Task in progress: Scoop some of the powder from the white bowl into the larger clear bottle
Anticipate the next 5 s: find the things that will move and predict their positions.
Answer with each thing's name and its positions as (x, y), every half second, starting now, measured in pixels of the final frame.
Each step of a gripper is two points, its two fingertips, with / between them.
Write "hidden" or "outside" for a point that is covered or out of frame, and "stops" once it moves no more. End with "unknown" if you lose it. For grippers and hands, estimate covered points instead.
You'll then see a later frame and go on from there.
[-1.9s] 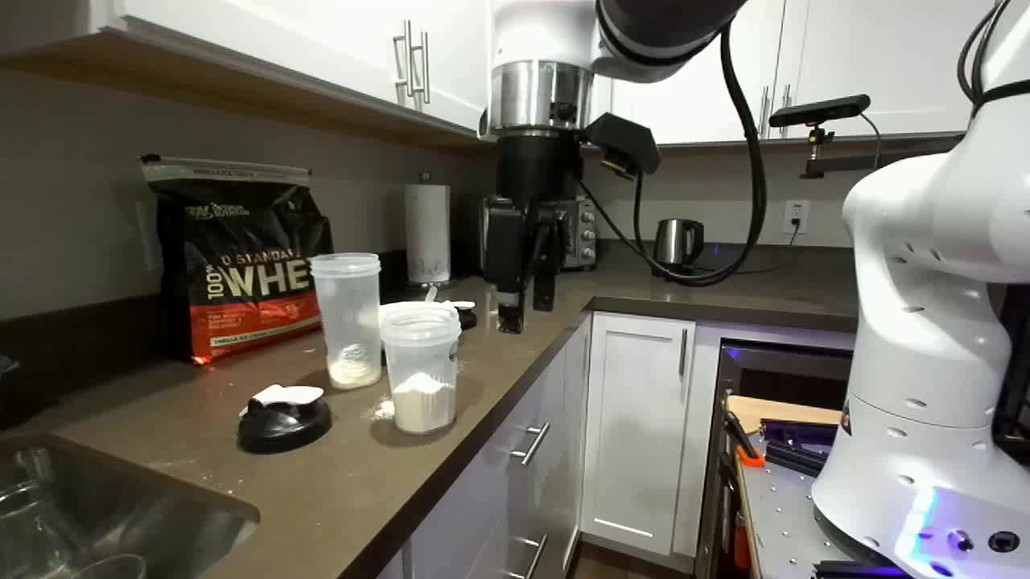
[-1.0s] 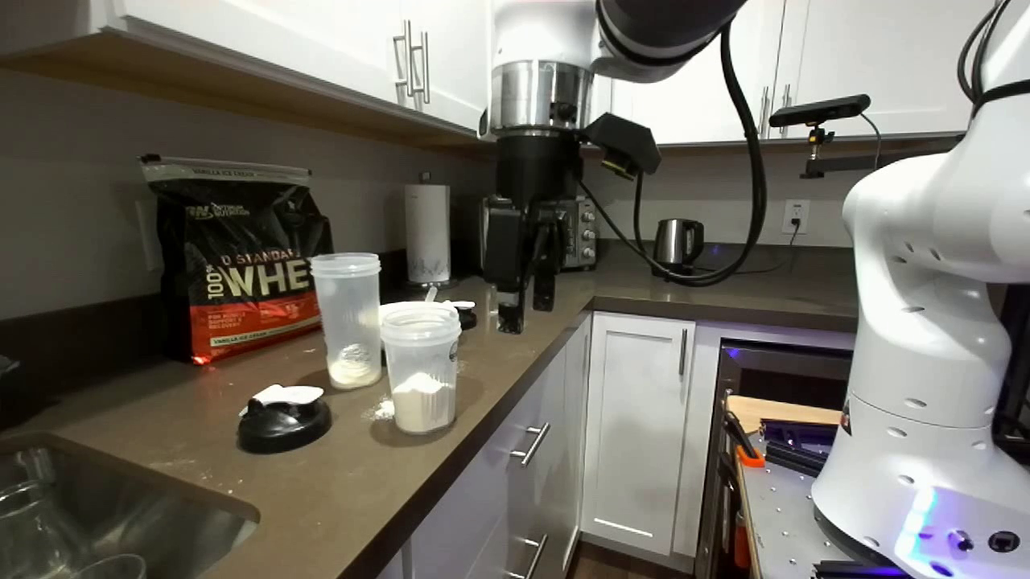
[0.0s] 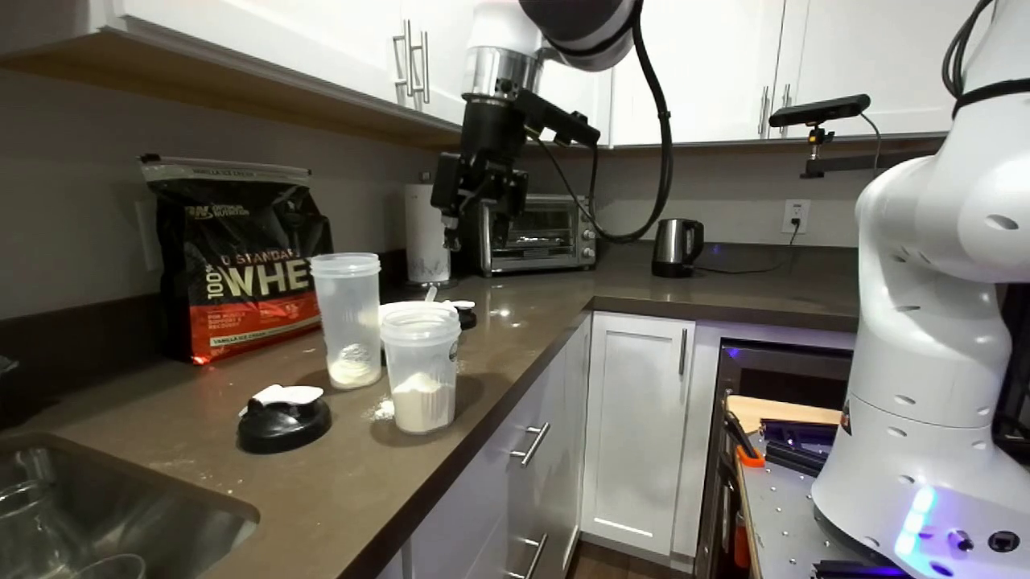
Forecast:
gripper: (498, 249)/(454, 251) (469, 228)/(434, 233) (465, 225)/(441, 235) (465, 225)/(440, 235) (449, 225)/(428, 241) (436, 247)/(421, 269) (437, 265)/(426, 288) (441, 282)/(436, 297) (438, 288)/(435, 304) (433, 297)/(431, 307) (429, 295)/(427, 305)

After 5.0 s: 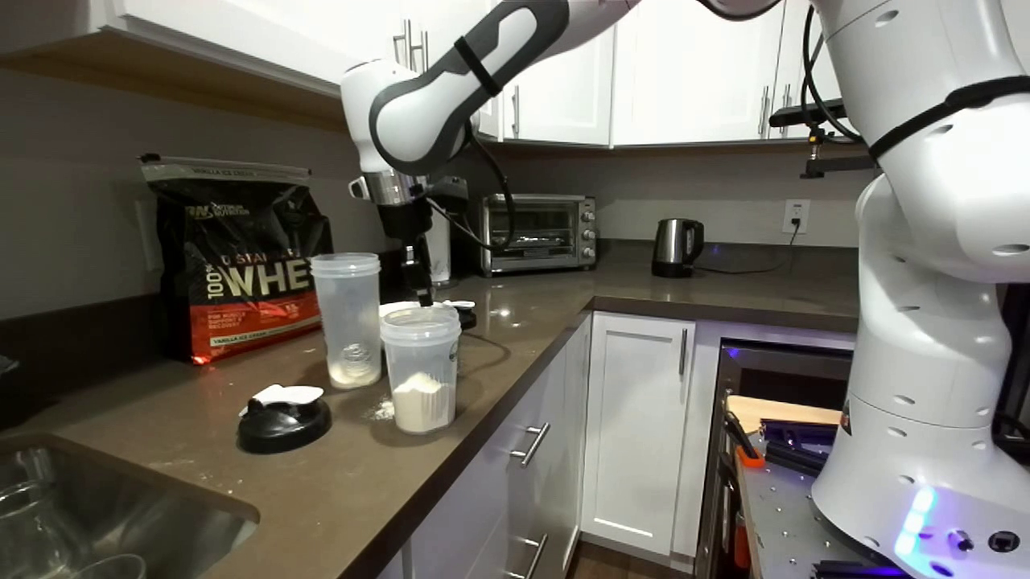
gripper: (429, 295)/(427, 305) (430, 291)/(429, 303) (431, 290)/(430, 303) (430, 286)/(428, 304) (432, 294)/(432, 314) (436, 312)/(436, 321) stops

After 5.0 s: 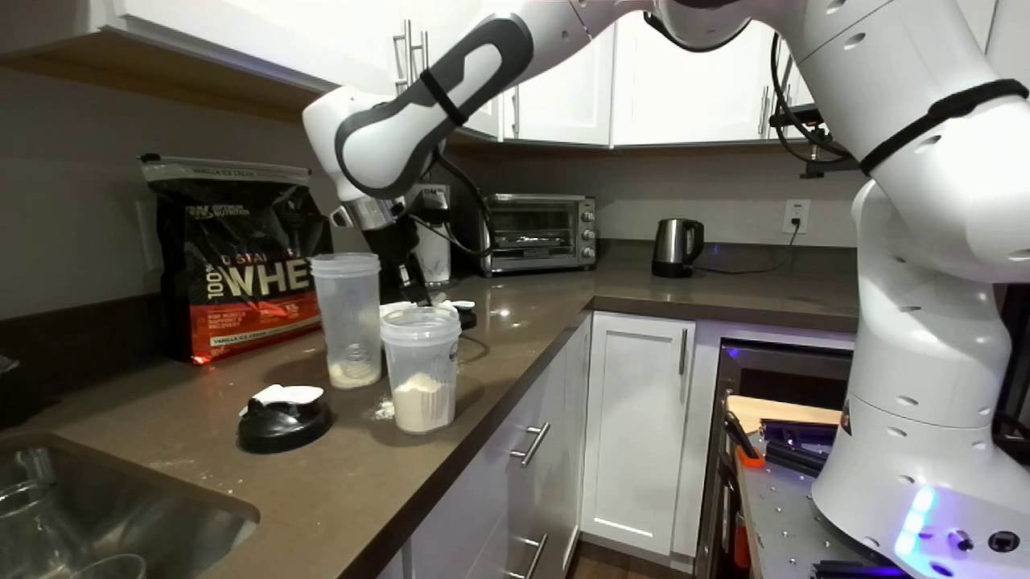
clear plastic scoop: (418, 309) (412, 293) (409, 294) stops
gripper: (429, 312)/(430, 313) (424, 291)/(424, 293) stops

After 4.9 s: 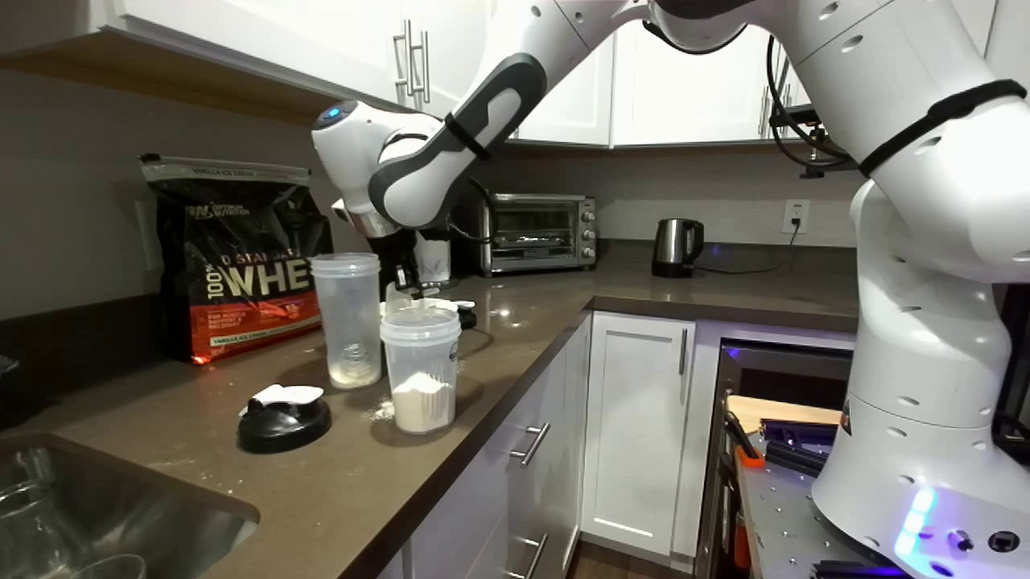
clear plastic scoop: (402, 293) (406, 295) (410, 298) (414, 302) (419, 307) (423, 312) (420, 315) (414, 315) stops
gripper: (419, 294)/(419, 296) (424, 289)/(424, 291) (427, 297)/(427, 299) (433, 304)/(432, 307) (438, 308)/(438, 310) (442, 306)/(442, 308) (439, 312)/(439, 314) stops

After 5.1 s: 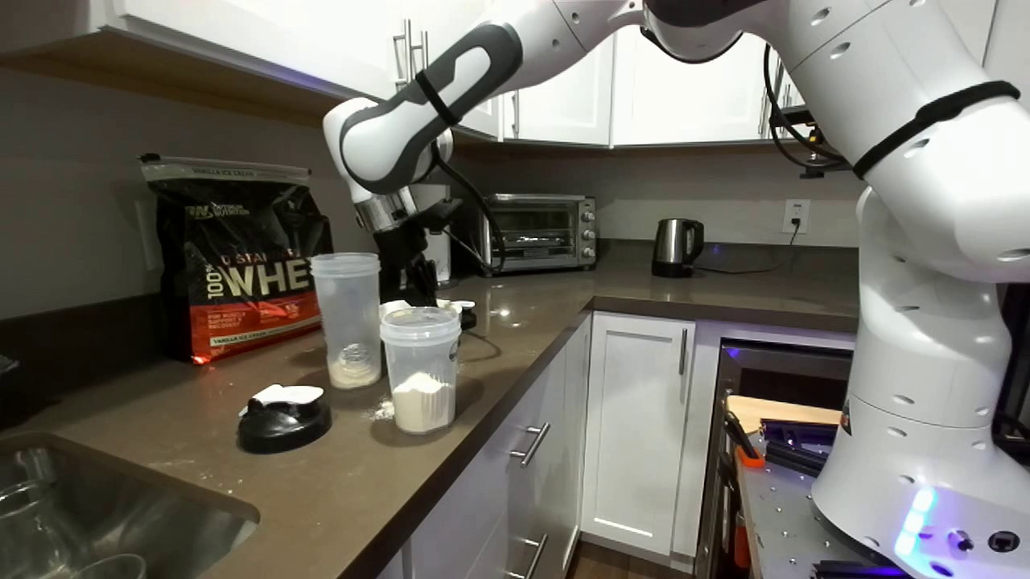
clear plastic scoop: (409, 315) (407, 314) (405, 313) (405, 312) (406, 311) (408, 311) (408, 309) (405, 306) (405, 301) (407, 290) (411, 277)
gripper: (437, 320)/(436, 322) (433, 315)/(432, 316) (431, 318)/(429, 319) (427, 322)/(426, 323) (427, 323)/(426, 324) (429, 323)/(427, 324) (428, 318)/(426, 319) (422, 310)/(420, 310) (423, 304)/(421, 305) (425, 288)/(422, 289) (430, 278)/(428, 278)

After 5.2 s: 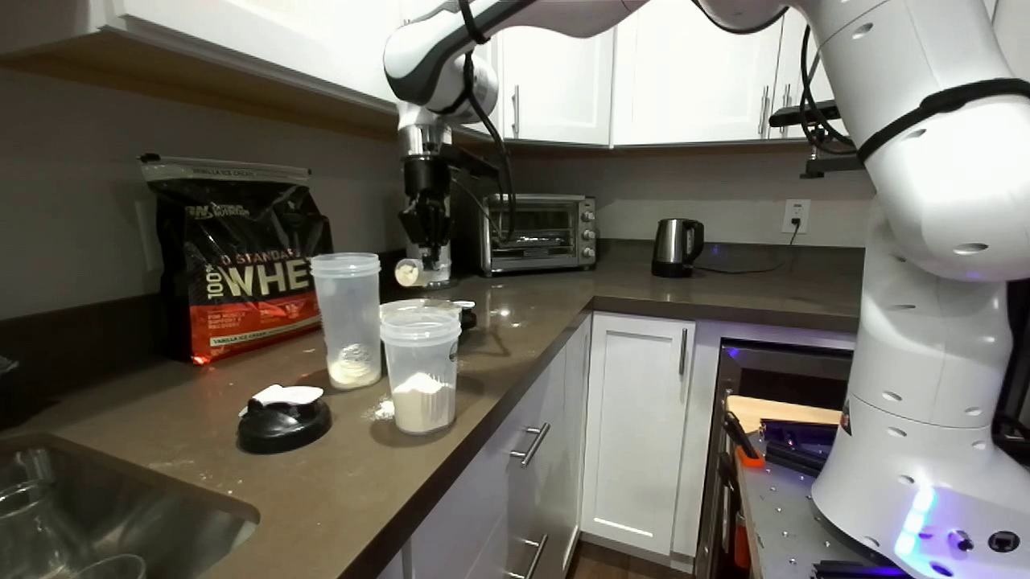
clear plastic scoop: (414, 272) (411, 256) (402, 243) (394, 229) (384, 218) (376, 215) (369, 217) (363, 220) (358, 223) (354, 227) (351, 230)
gripper: (433, 272)/(431, 272) (432, 256)/(430, 256) (423, 244)/(421, 243) (415, 229)/(413, 229) (405, 221)/(403, 221) (395, 212)/(393, 212) (389, 214)/(386, 214) (385, 222)/(383, 222) (383, 227)/(381, 227) (377, 232)/(375, 233) (373, 233)/(371, 233)

